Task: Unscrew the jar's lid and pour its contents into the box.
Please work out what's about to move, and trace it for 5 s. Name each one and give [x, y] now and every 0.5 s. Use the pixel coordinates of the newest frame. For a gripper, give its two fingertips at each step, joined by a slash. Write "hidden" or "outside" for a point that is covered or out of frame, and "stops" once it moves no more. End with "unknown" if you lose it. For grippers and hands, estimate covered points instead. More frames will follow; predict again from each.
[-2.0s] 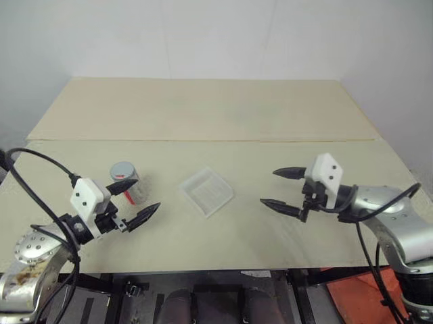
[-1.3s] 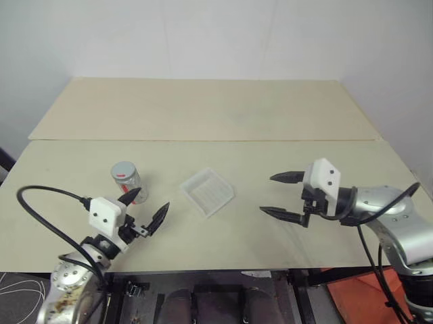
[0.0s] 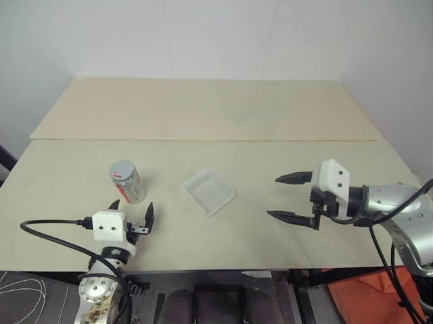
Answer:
silver jar with red stripe: [128, 182] [128, 182] [126, 183] [132, 180] [142, 175] [158, 158] [180, 158] [198, 157] [206, 174] [195, 163] [194, 159]
grey lid with red mark: [122, 170] [122, 170] [120, 171] [126, 167] [136, 161] [152, 142] [177, 142] [197, 143] [206, 163] [194, 150] [192, 145]
left gripper: [120, 199]/[152, 201] [112, 192]/[144, 201] [116, 179]/[145, 189] [125, 171]/[153, 180] [135, 164]/[160, 171] [158, 149]/[177, 157] [188, 152]/[199, 163] [212, 155]/[216, 169] [222, 177]/[223, 194] [216, 161]/[214, 180] [210, 157]/[212, 173]
right gripper: [275, 180]/[267, 212] [271, 179]/[262, 211] [271, 179]/[261, 211] [267, 175]/[257, 208] [262, 168]/[251, 202] [244, 148]/[232, 184] [217, 138]/[205, 166] [195, 130]/[183, 152] [195, 148]/[202, 178] [202, 138]/[208, 177] [194, 126]/[181, 163]

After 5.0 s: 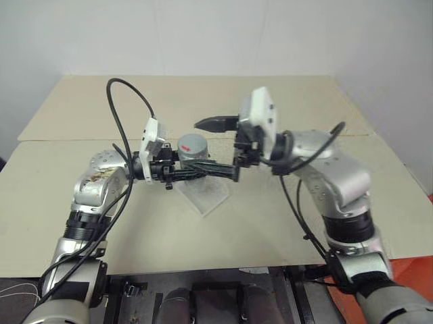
silver jar with red stripe: [194, 159] [194, 160] [185, 158] [187, 156] [189, 154] [189, 153] [188, 153] [186, 153] [188, 154] [192, 155] [191, 157]
grey lid with red mark: [192, 145] [192, 146] [183, 145] [185, 143] [188, 141] [188, 140] [187, 140] [184, 140] [187, 141] [191, 143] [203, 130]
left gripper: [210, 157]/[212, 173] [210, 158]/[212, 173] [202, 156]/[204, 173] [204, 155]/[207, 171] [206, 153]/[209, 169] [206, 153]/[209, 168] [206, 152]/[208, 168] [205, 151]/[206, 167] [206, 152]/[208, 168] [209, 155]/[211, 170] [208, 156]/[210, 171]
right gripper: [194, 126]/[181, 163] [184, 124]/[170, 155] [216, 122]/[203, 148] [213, 121]/[201, 153] [199, 122]/[185, 155] [195, 120]/[180, 152] [203, 117]/[188, 147] [215, 112]/[199, 139] [214, 122]/[199, 151] [196, 126]/[183, 155] [204, 119]/[192, 140]

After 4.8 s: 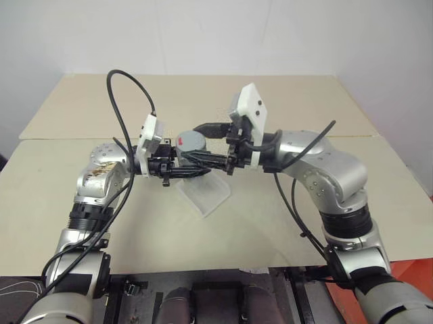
silver jar with red stripe: [192, 155] [189, 159] [177, 156] [172, 151] [189, 151] [201, 148] [174, 122] [149, 126] [180, 133] [196, 139] [206, 147]
grey lid with red mark: [191, 142] [222, 111] [263, 158] [275, 190] [278, 193] [279, 194] [277, 193] [280, 194] stops
left gripper: [209, 155]/[211, 170] [206, 157]/[207, 173] [192, 152]/[196, 168] [184, 146]/[189, 161] [205, 151]/[205, 160] [219, 149]/[215, 157] [176, 120]/[187, 126] [139, 118]/[165, 123] [187, 120]/[183, 134] [209, 130]/[199, 144] [223, 144]/[214, 153]
right gripper: [193, 130]/[181, 154] [221, 104]/[210, 120] [262, 153]/[252, 163] [281, 180]/[265, 195] [270, 168]/[256, 189] [258, 162]/[247, 187] [257, 160]/[244, 184] [256, 159]/[243, 183] [256, 159]/[243, 183] [255, 156]/[241, 181] [253, 154]/[239, 179]

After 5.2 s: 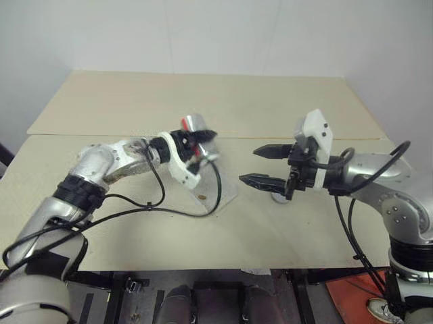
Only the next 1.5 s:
silver jar with red stripe: [200, 138] [156, 133] [159, 154] [162, 164]
left gripper: [217, 134]/[206, 145] [146, 127]/[170, 131] [146, 152]/[169, 162] [145, 169]/[166, 186]
right gripper: [252, 153]/[238, 178] [257, 153]/[243, 178] [259, 159]/[245, 184] [261, 166]/[247, 190]

